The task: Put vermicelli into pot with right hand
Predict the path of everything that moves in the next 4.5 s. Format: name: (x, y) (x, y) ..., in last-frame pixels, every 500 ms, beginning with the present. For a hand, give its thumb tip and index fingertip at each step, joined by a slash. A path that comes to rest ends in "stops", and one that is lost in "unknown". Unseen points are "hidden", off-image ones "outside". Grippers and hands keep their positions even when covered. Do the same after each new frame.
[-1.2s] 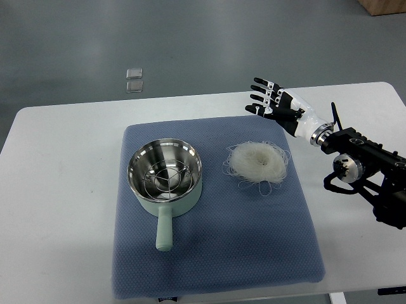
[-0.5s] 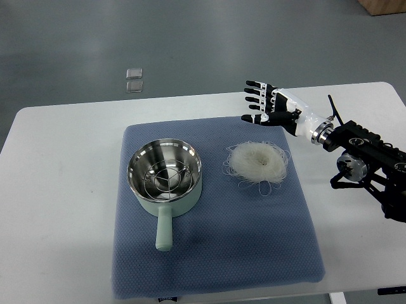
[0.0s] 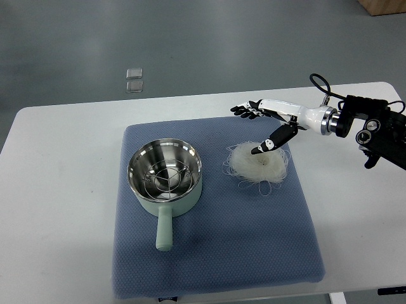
white vermicelli bundle: (258, 163) (258, 163) (258, 163) (257, 161) (240, 157) (203, 156) (166, 155) (152, 162) (154, 173) (154, 174)
black and white robot hand: (252, 152)/(233, 112) (262, 173)/(232, 137) (260, 179)/(235, 148) (255, 173)/(236, 149) (234, 164)/(219, 142) (198, 163)/(180, 139) (162, 161)/(141, 136) (154, 155)/(126, 119) (165, 145)/(127, 95) (207, 117)/(207, 74)

